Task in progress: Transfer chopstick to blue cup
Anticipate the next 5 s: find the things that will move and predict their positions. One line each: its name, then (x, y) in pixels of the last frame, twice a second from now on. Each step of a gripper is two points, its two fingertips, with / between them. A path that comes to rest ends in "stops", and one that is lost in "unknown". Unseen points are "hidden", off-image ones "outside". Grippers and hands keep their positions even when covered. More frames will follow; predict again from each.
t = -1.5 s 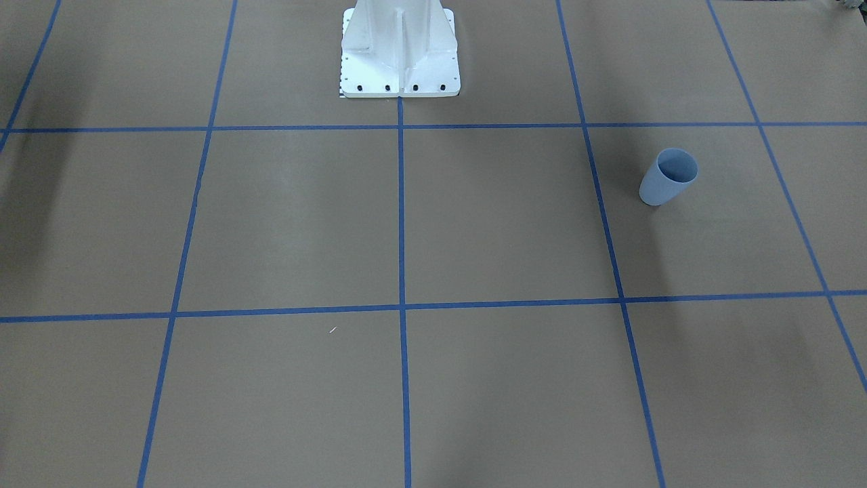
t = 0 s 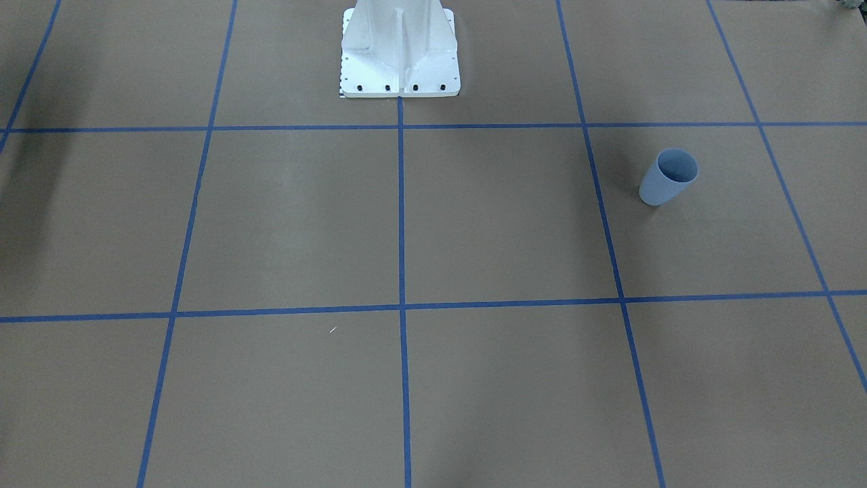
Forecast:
blue cup: (668, 176) (668, 176) (668, 176) (668, 176) (668, 176) (663, 175) (655, 174) (606, 182) (540, 191) (481, 194) (422, 197)
robot's left gripper: outside outside (813, 189)/(766, 179) (742, 181)/(697, 172) (723, 177)/(682, 167) (705, 182)/(680, 176) (680, 182)/(669, 179) (652, 176)/(650, 175) (532, 195)/(530, 195) (438, 192)/(436, 192) (414, 193)/(410, 193)
robot's right gripper: outside outside outside outside outside outside outside outside (1, 196)/outside stops

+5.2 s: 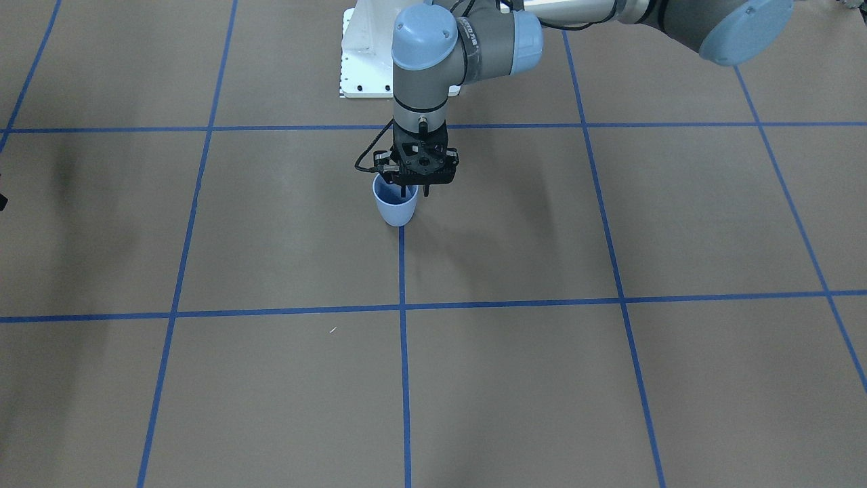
pink chopstick: hidden hidden hidden hidden hidden hidden hidden hidden hidden (196, 190) (239, 187)
robot's left gripper: (421, 194)/(404, 194) (474, 189)/(423, 188) (677, 228)/(621, 215) (800, 236)/(742, 219) (806, 236)/(749, 218) (806, 235)/(749, 218) (806, 235)/(748, 218) (805, 234)/(748, 217) outside/(849, 209) outside outside
robot's right gripper: (3, 201)/outside outside outside outside outside outside outside outside outside (15, 219)/(10, 218) (253, 191)/(249, 189)

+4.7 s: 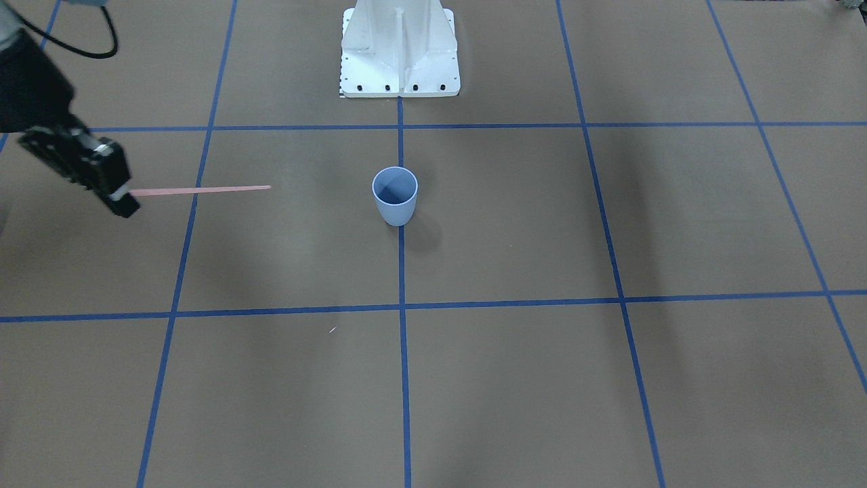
pink chopstick: (196, 190) (262, 186) (328, 182) (377, 180) (378, 186) stops
robot's right gripper: (119, 212)/(114, 210) (288, 182)/(284, 180) (331, 185)/(327, 183) (351, 184)/(344, 181) (347, 196)/(296, 179) (192, 245)/(119, 235) outside outside outside stops

